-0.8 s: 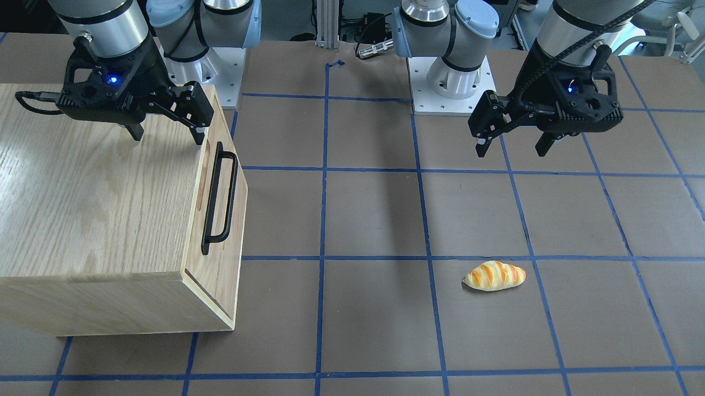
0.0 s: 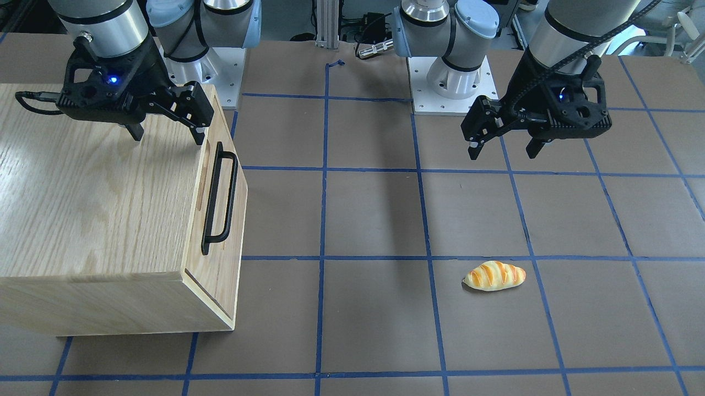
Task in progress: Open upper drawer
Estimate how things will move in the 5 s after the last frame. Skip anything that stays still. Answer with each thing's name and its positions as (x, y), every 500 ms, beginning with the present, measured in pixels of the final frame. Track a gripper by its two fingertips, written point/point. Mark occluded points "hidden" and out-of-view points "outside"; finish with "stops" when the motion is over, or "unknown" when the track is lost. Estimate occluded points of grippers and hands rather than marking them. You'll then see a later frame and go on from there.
robot's left gripper: (528, 152)/(475, 154) (530, 156)/(477, 158) (518, 168)/(465, 169) (449, 187)/(396, 182) (366, 199)/(314, 194) (314, 204)/(263, 199) (289, 208)/(238, 207) (277, 206)/(226, 207) (275, 205)/(224, 207) (275, 207)/(226, 210) (278, 209)/(228, 212)

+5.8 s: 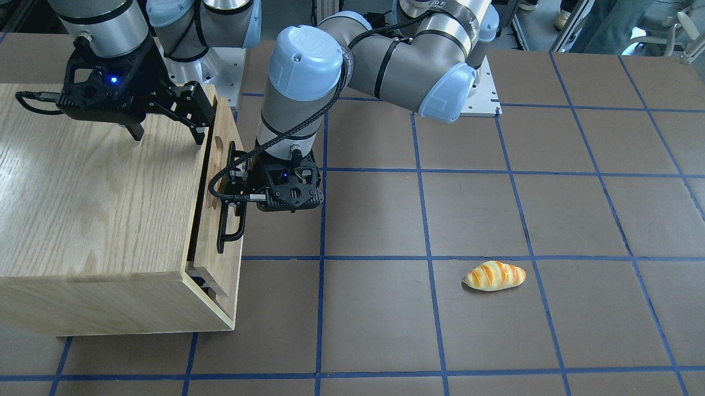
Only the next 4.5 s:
wooden upper drawer with black handle: (143, 199) (155, 199) (168, 199) (185, 200) (202, 200) (214, 201) (227, 201) (234, 201) stops
robot's left gripper: (291, 207)/(241, 212) (297, 206)/(247, 211) (314, 207)/(266, 214) (329, 210)/(281, 217) (348, 210)/(301, 217) (364, 212)/(316, 219) (374, 212)/(327, 220) (378, 208)/(331, 216) (384, 192)/(334, 200) (438, 184)/(383, 190)

